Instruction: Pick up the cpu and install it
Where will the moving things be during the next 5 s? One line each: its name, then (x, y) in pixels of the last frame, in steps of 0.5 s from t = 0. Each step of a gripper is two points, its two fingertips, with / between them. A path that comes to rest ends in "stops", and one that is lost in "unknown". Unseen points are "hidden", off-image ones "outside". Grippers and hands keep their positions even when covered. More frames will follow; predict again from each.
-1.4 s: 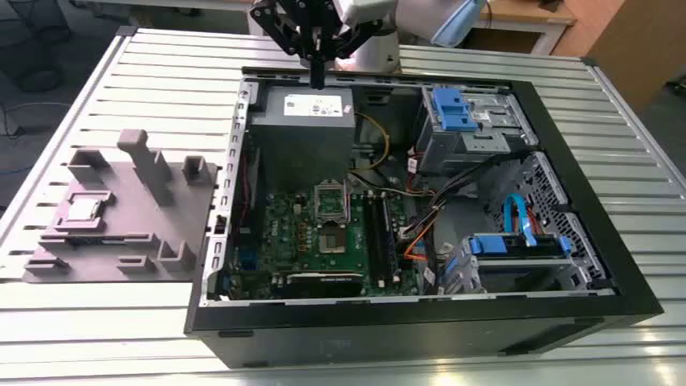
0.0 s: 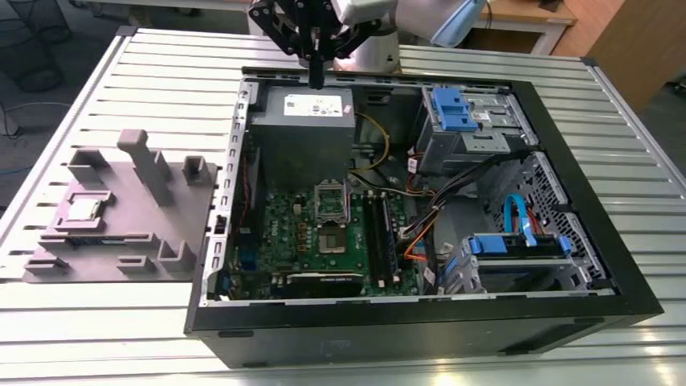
gripper: (319, 88)/(318, 88) (313, 88)/(313, 88) (306, 88)/(306, 88) (299, 88)/(298, 88) (291, 88)/(290, 88) (283, 88)/(282, 88) (275, 88)/(274, 88) (266, 88)/(265, 88) (259, 88)/(258, 88) (251, 88)/(251, 88) (243, 88)/(242, 88)

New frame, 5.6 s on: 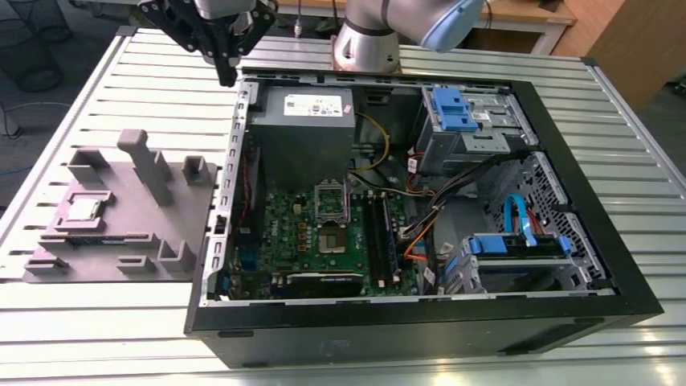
gripper: (231, 88)/(230, 88) (223, 88)/(222, 88) (216, 88)/(215, 88) (208, 88)/(207, 88) (198, 88)/(197, 88) (192, 88)/(191, 88) (188, 88)/(187, 88) (184, 89)/(183, 89) (181, 89)/(180, 89) (177, 90)/(176, 90) (172, 91)/(171, 90)

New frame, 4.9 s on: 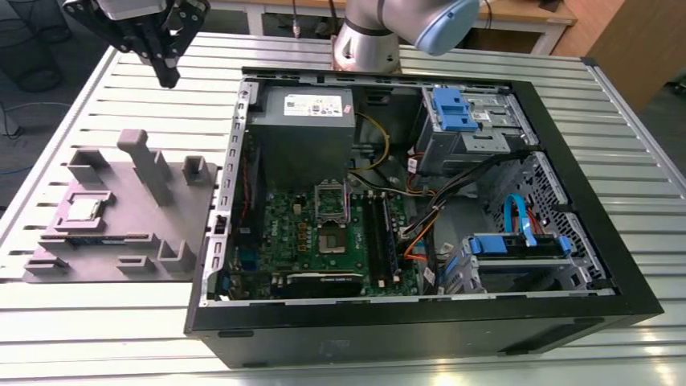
gripper: (173, 90)/(172, 90) (166, 91)/(165, 91) (159, 93)/(158, 92) (151, 94)/(150, 94) (143, 97)/(142, 97) (133, 99)/(132, 99) (122, 101)/(121, 101) (113, 104)/(112, 104) (106, 107)/(105, 107) (100, 109)/(99, 109) (95, 111)/(94, 111)

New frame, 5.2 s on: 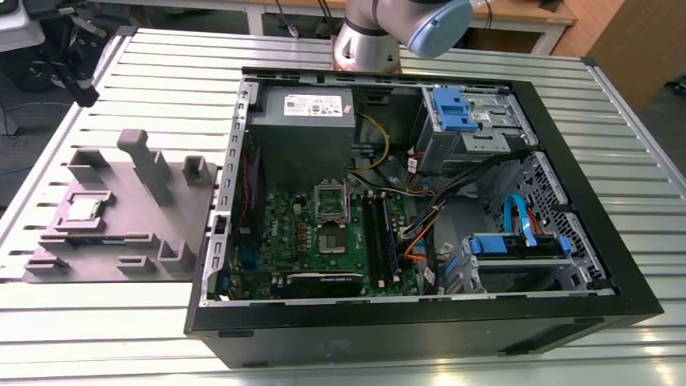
gripper: (93, 111)/(92, 111) (89, 113)/(88, 113) (88, 113)/(87, 113) (88, 113)/(87, 113) (87, 114)/(86, 114) (85, 118)/(84, 118) (83, 124)/(82, 124) (81, 131)/(80, 131) (80, 139)/(79, 138) (81, 145)/(80, 145) (81, 149)/(80, 149)

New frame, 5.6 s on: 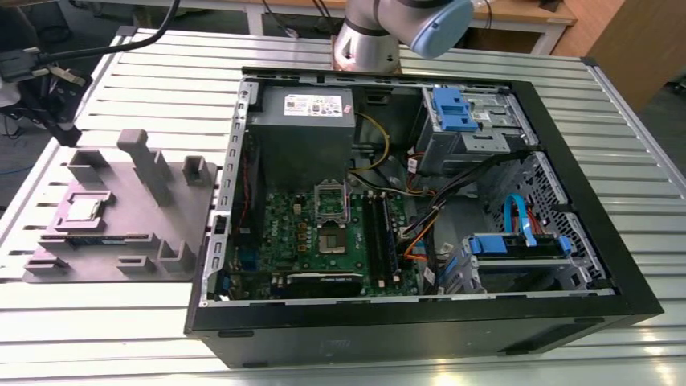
gripper: (76, 151)/(75, 151) (71, 153)/(70, 152) (70, 154)/(69, 153) (70, 154)/(69, 154) (71, 154)/(70, 154) (71, 157)/(70, 157) (67, 160)/(66, 160) (65, 165)/(64, 165) (65, 171)/(64, 171) (65, 179)/(65, 179) (67, 186)/(66, 186)

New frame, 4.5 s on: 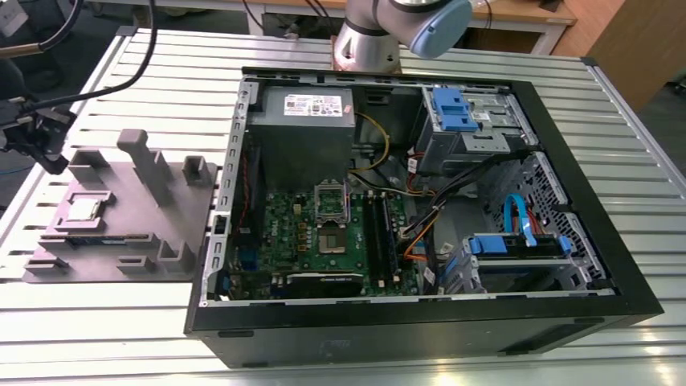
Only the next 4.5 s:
gripper: (65, 179)/(65, 179) (67, 186)/(66, 186) (68, 191)/(68, 191) (69, 197)/(68, 196) (71, 203)/(70, 203) (75, 207)/(74, 207) (78, 211)/(77, 211) (82, 215)/(81, 214) stops

